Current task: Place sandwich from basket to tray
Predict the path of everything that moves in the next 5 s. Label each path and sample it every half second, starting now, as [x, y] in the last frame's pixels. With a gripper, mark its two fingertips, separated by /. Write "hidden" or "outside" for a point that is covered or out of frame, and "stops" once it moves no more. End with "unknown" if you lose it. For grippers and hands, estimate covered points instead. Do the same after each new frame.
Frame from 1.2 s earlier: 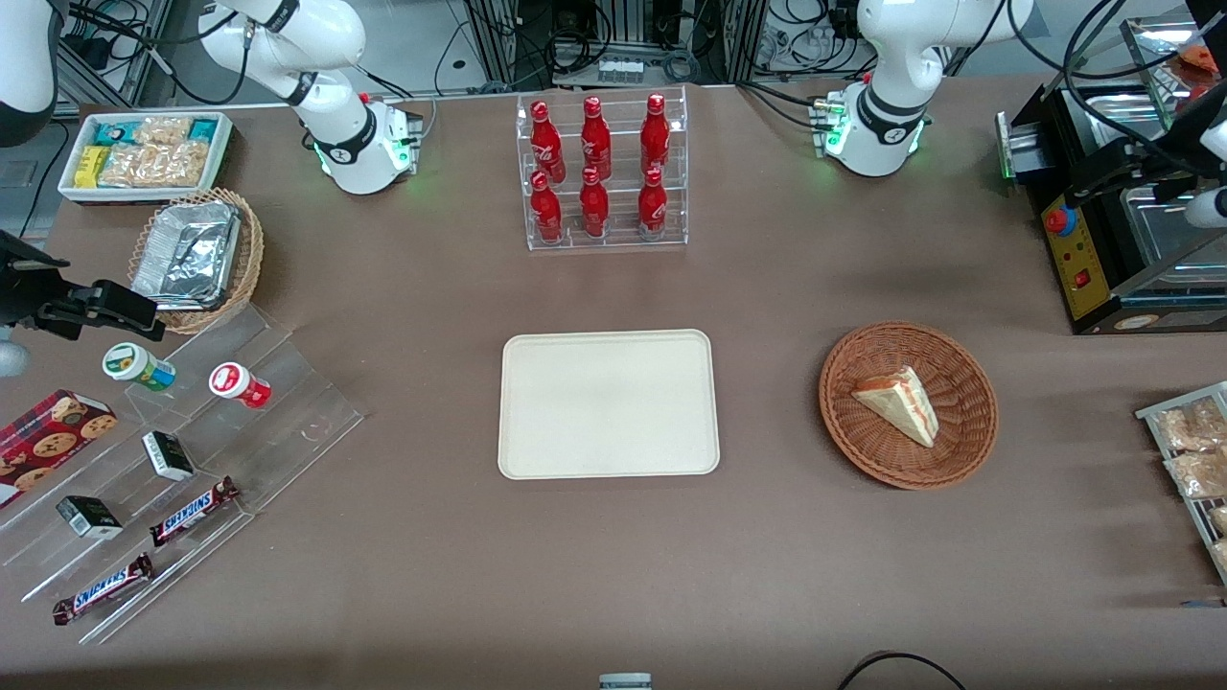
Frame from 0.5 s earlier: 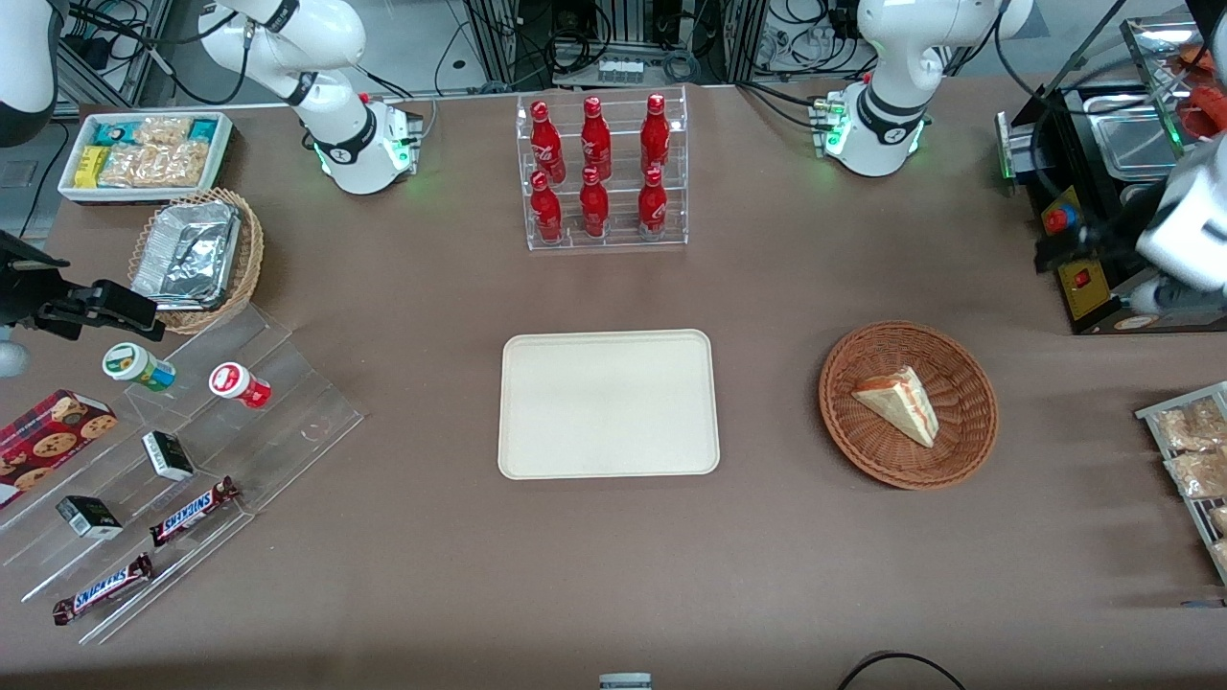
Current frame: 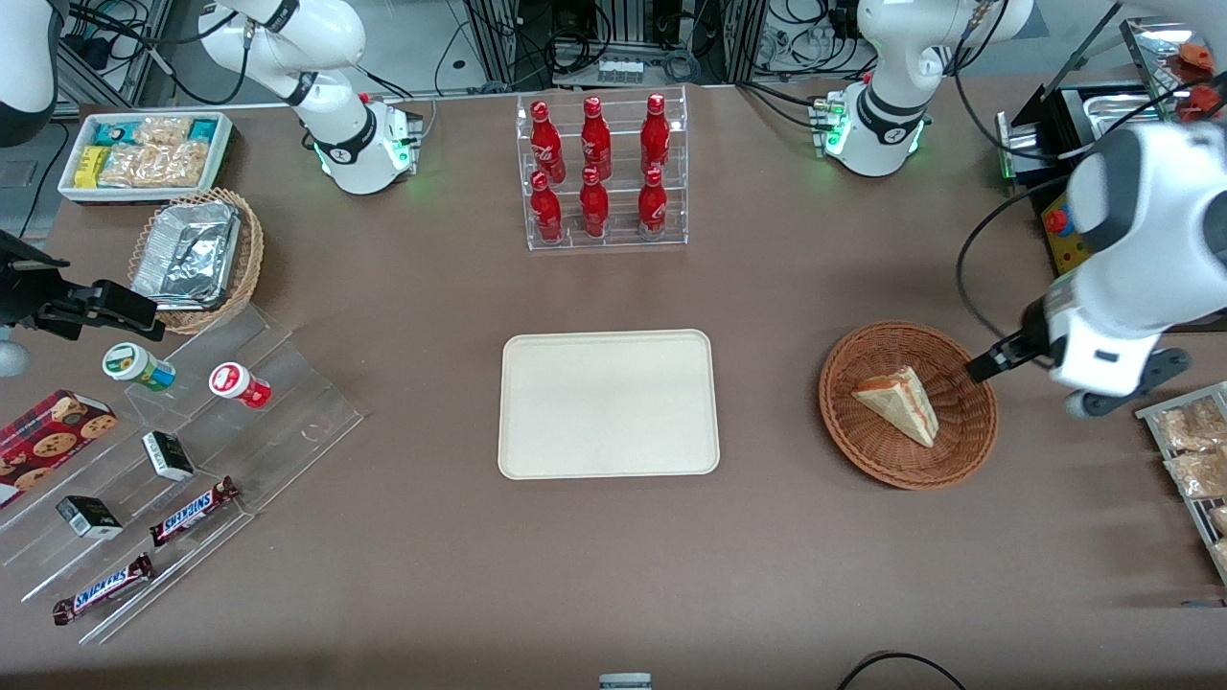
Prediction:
triangular sandwich: [901, 402] [901, 402] [901, 402] [901, 402] [863, 395] [816, 386] [752, 383] [632, 395] [602, 403] stops
gripper: [971, 374]/[1025, 343] [896, 411]/[932, 371] [889, 407]/[921, 369] [882, 405]/[908, 374] [898, 401]/[907, 390] [887, 357]/[894, 351] [728, 340]/[738, 337] [625, 359]/[634, 358] [599, 374]/[607, 374] [588, 387]/[623, 385] [667, 382]/[724, 356]

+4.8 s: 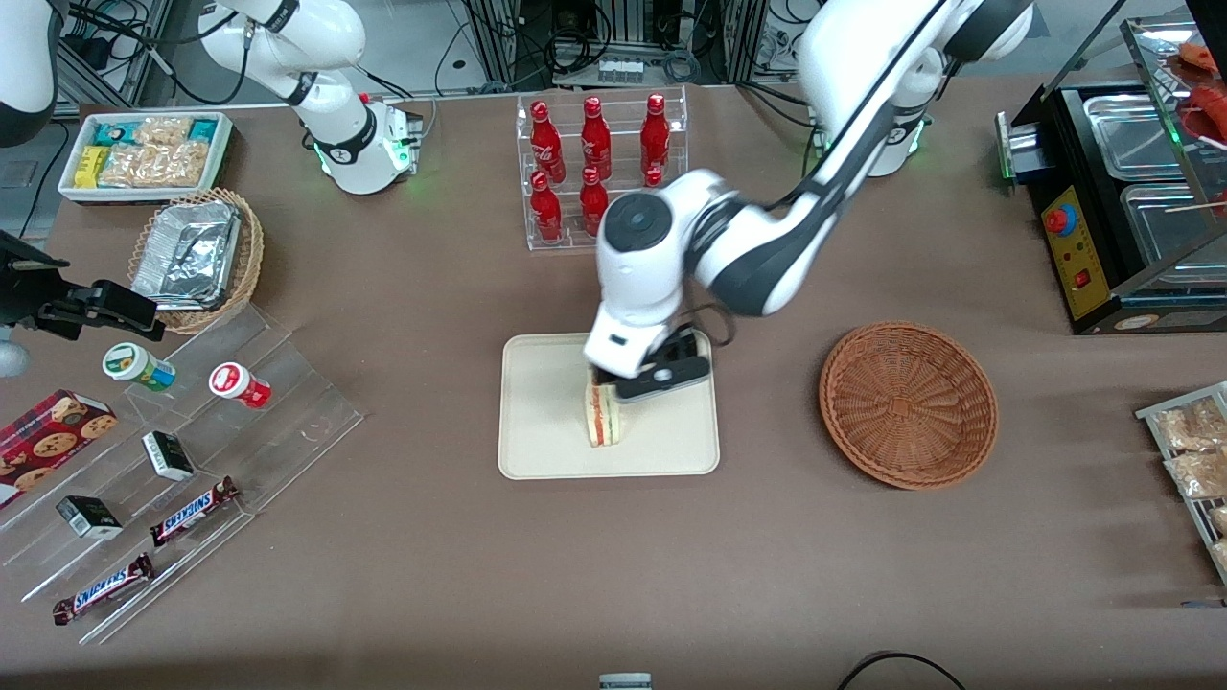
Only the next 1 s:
gripper: [618, 388]/[673, 371] [780, 349]/[842, 314] [939, 282]/[1017, 259]

